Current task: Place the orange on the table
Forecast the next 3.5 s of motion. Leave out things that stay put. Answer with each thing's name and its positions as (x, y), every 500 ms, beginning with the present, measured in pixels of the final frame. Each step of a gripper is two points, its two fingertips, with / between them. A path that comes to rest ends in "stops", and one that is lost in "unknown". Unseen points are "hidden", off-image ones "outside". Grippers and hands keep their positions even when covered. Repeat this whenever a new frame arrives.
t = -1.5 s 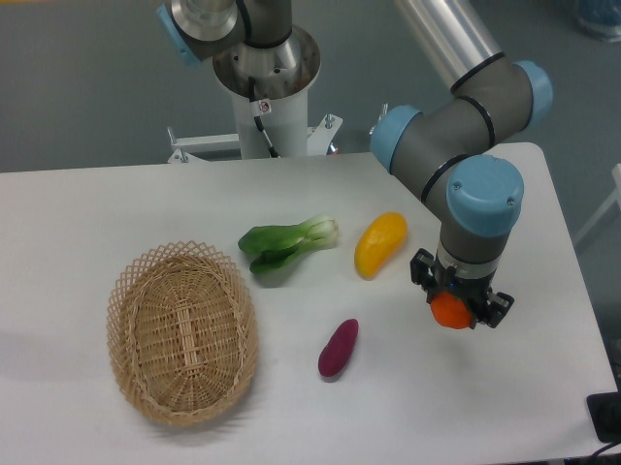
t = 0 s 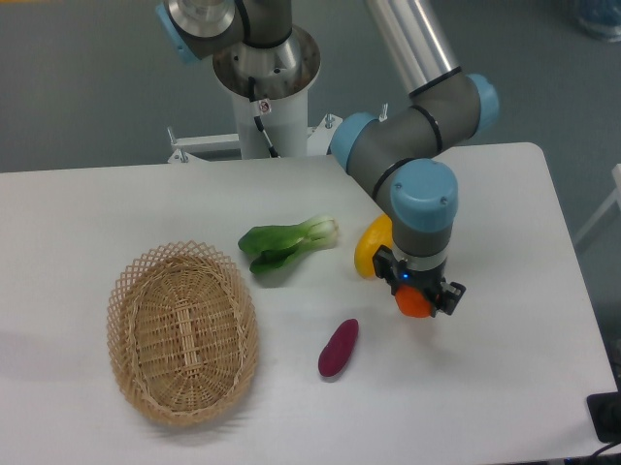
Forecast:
round orange: (415, 296) (379, 298) (342, 291) (337, 299) stops
gripper: (430, 309)/(401, 293) (397, 314)/(369, 300) (351, 305)/(321, 286) (357, 306)/(315, 280) (383, 318)/(336, 294) (454, 323)/(400, 303) (482, 317)/(429, 291) (502, 317)/(449, 288)

